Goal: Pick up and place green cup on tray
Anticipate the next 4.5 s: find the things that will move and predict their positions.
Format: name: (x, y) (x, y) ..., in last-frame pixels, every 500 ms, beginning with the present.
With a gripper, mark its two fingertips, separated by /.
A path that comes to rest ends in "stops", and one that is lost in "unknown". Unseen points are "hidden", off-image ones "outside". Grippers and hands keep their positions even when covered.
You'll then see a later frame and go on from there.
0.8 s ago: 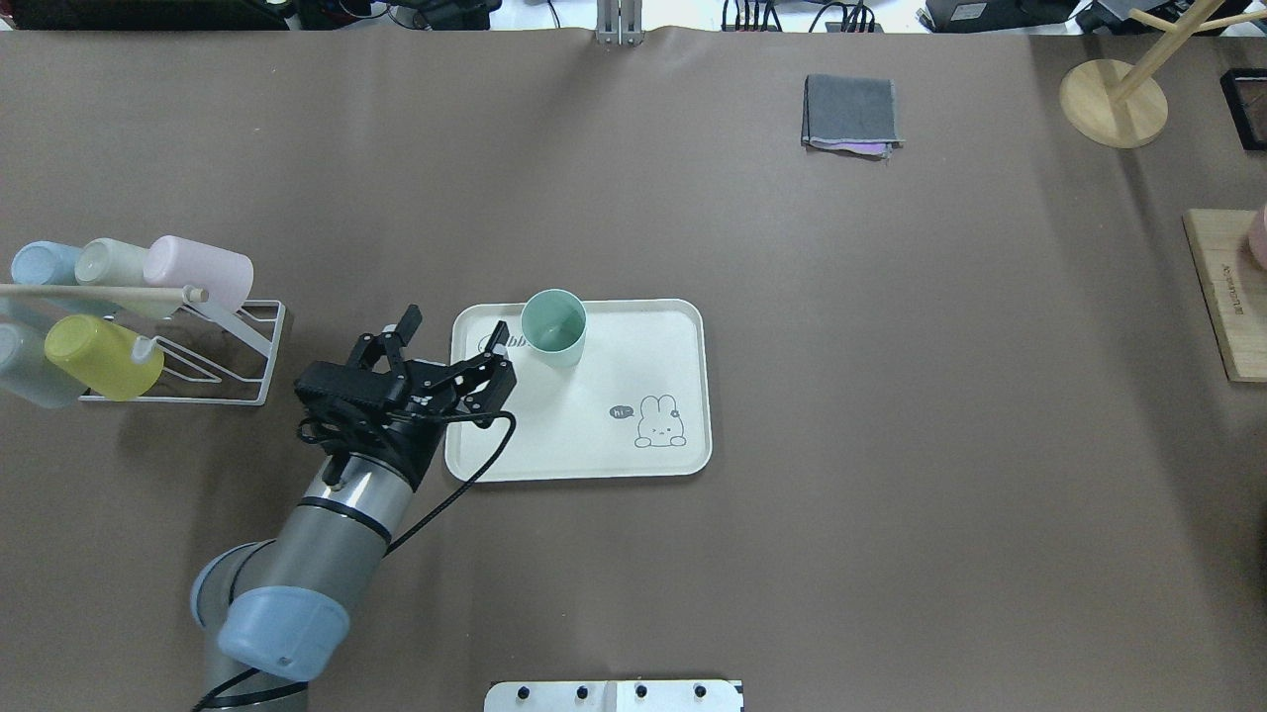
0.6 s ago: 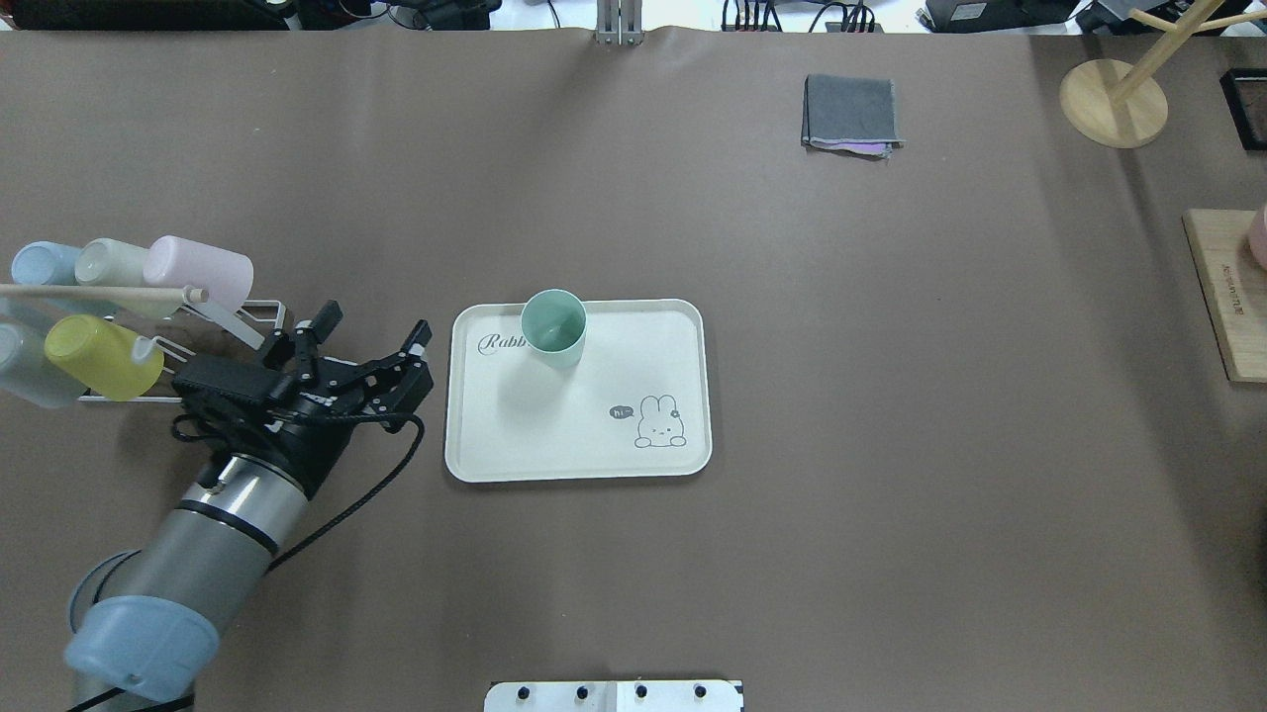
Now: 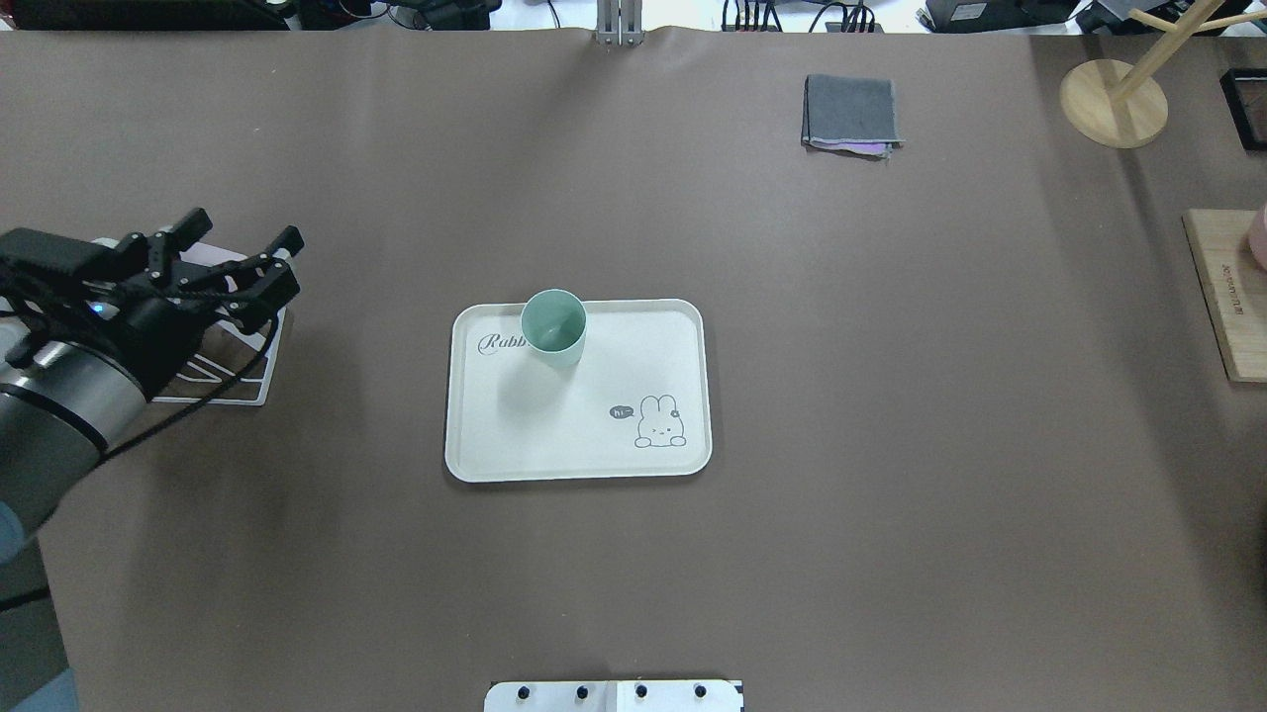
robot's left gripper: (208, 217)/(294, 235) (28, 161)/(113, 176) outside/(14, 195) outside outside outside outside outside outside outside

